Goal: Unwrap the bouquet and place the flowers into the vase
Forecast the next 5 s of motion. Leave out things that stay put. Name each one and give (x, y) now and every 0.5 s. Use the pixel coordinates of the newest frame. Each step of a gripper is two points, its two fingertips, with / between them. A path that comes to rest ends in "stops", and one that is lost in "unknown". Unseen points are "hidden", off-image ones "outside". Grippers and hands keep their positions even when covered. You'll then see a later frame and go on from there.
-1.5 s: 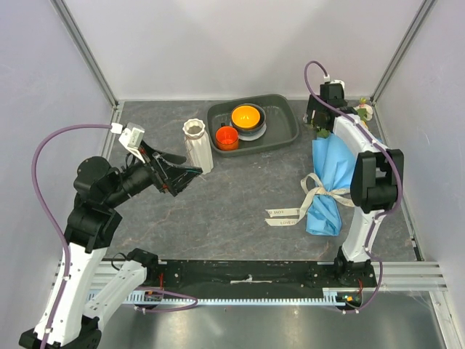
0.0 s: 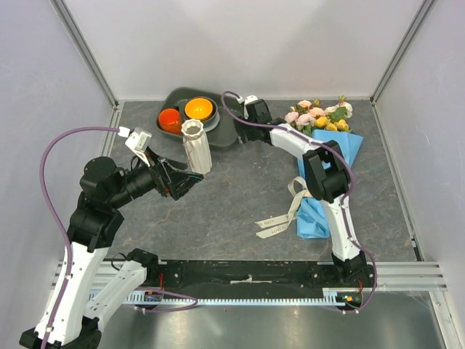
robot's left gripper: (188, 164)/(202, 173) (194, 163)/(206, 172) (264, 193)/(271, 205) (269, 214)/(275, 222) (269, 215)/(275, 222) (270, 215)/(275, 223) (270, 216)/(275, 223) (267, 217)/(273, 224) (266, 216)/(273, 224) (266, 216)/(273, 223) (265, 221)/(273, 228)
robot's right gripper: (243, 138)/(260, 131) (263, 134)/(286, 129) (303, 174)/(328, 178) (292, 198)/(303, 200) (291, 209)/(302, 211) (288, 212)/(300, 214) (287, 207)/(298, 209) (287, 205)/(289, 205) (288, 195)/(289, 195) (275, 215)/(287, 216) (284, 215)/(284, 215)

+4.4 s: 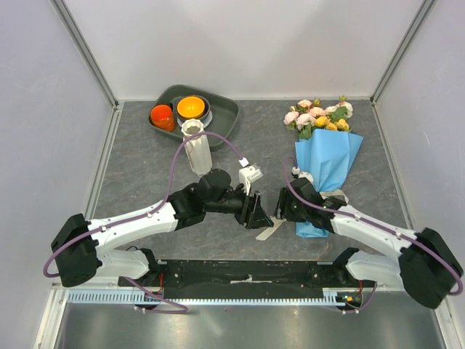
blue wrapping paper: (324, 179) (324, 179) (324, 179) (324, 179) (324, 179) (324, 179) (319, 181) (314, 184) stops
yellow flowers: (326, 156) (326, 156) (326, 156) (326, 156) (326, 156) (326, 156) (322, 159) (317, 163) stops
robot's left gripper: (266, 216)/(273, 223) (266, 220)/(273, 227) (272, 218)/(278, 224) (275, 218)/(284, 228) (276, 215)/(283, 224) (279, 217)/(280, 218) (265, 209)/(265, 209) (245, 181)/(245, 181) (217, 177)/(217, 177) (188, 169)/(188, 169) (181, 171)/(182, 171)
robot's right gripper: (275, 213)/(287, 215) (283, 216)/(283, 216) (297, 193)/(297, 193) (311, 199)/(311, 199) (312, 200)/(312, 200) (314, 199)/(314, 199) (328, 188)/(328, 188) (358, 171)/(358, 171) (374, 175)/(374, 175) (424, 188)/(424, 188) (444, 202)/(446, 205)

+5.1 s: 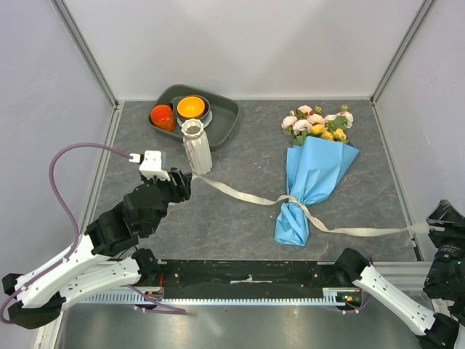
cream ribbon: (299, 207) (288, 209) stops
robot's left gripper: (174, 172)/(190, 173) (219, 177)/(236, 186) (278, 212)/(280, 213) (293, 209)/(294, 210) (292, 206)/(293, 206) (290, 201)/(294, 205) (290, 199)/(294, 204) (295, 200)/(295, 201) stops
robot's right gripper: (445, 199)/(453, 213) (387, 181)/(407, 197) (307, 199)/(311, 201) (311, 207)/(311, 207) (309, 212)/(309, 212) stops

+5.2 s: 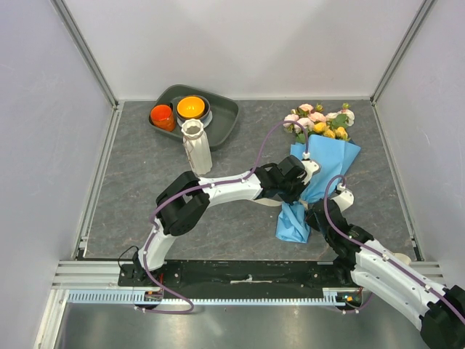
cream ribbon: (290, 207) (291, 206) (292, 204) (293, 201) (292, 194) (284, 153) (237, 115) (178, 132) (148, 159) (152, 189) (153, 192)
robot's left gripper: (297, 199)/(297, 199) (298, 198)/(298, 198) (298, 195)/(298, 195) (301, 190)/(301, 190) (289, 163)/(289, 163) (262, 105)/(262, 105) (186, 33)/(186, 33) (123, 45)/(123, 45) (76, 69)/(76, 69) (144, 110)/(144, 110) (132, 155)/(132, 155)
robot's right gripper: (307, 212)/(307, 212) (310, 203)/(310, 203) (303, 207)/(303, 207) stops

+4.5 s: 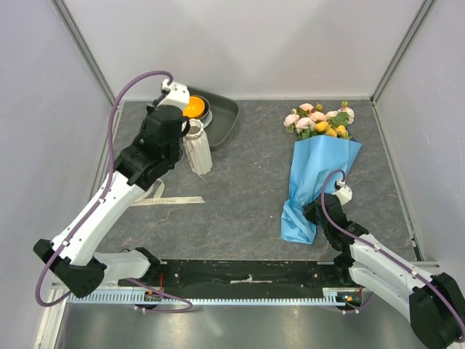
blue wrapping paper: (316, 183) (316, 183) (315, 185) (314, 188) (314, 188) (314, 188) (314, 188) (318, 189) (332, 197) (341, 202) (344, 203)
robot's left gripper: (146, 118)/(146, 118) (129, 156)/(134, 156) (143, 150)/(168, 151) (236, 195)/(245, 202) (250, 230)/(257, 236) (239, 225)/(247, 233) (237, 227)/(245, 236) (243, 229)/(251, 237) (260, 230)/(268, 240) (283, 236)/(289, 246) (262, 221)/(271, 233)
robot's right gripper: (305, 206)/(305, 206) (305, 206)/(305, 206) (298, 203)/(304, 206) (291, 193)/(314, 198) (282, 182)/(309, 182) (280, 186)/(289, 185) (283, 188)/(286, 188) (317, 188)/(317, 188) (353, 197)/(360, 205) (339, 176)/(363, 190) (306, 199)/(329, 210)

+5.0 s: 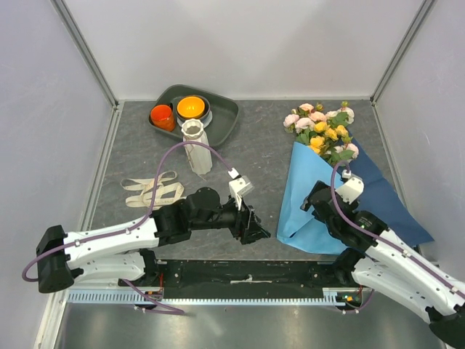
blue wrapping paper: (344, 203) (344, 203) (338, 201) (327, 200) (326, 200) (325, 201) (325, 202) (324, 207) stops
yellow flowers: (318, 163) (318, 163) (318, 163) (318, 163) (318, 163) (318, 163) (318, 163) (318, 163) (318, 163) (319, 162) (325, 155)
robot's left gripper: (261, 221)/(270, 233) (255, 223)/(265, 235) (249, 220)/(260, 232) (252, 219)/(265, 233) (264, 224)/(276, 236) (255, 223)/(268, 235) (258, 218)/(271, 230) (262, 223)/(274, 235) (255, 214)/(266, 227) (240, 213)/(252, 226) (241, 215)/(253, 228)
robot's right gripper: (307, 200)/(330, 211) (294, 199)/(313, 209) (248, 186)/(263, 185) (275, 172)/(296, 172) (323, 183)/(343, 197) (291, 206)/(307, 215) (288, 236)/(304, 241) (293, 250)/(303, 255) (302, 196)/(315, 201) (300, 186)/(306, 189) (300, 193)/(304, 195)

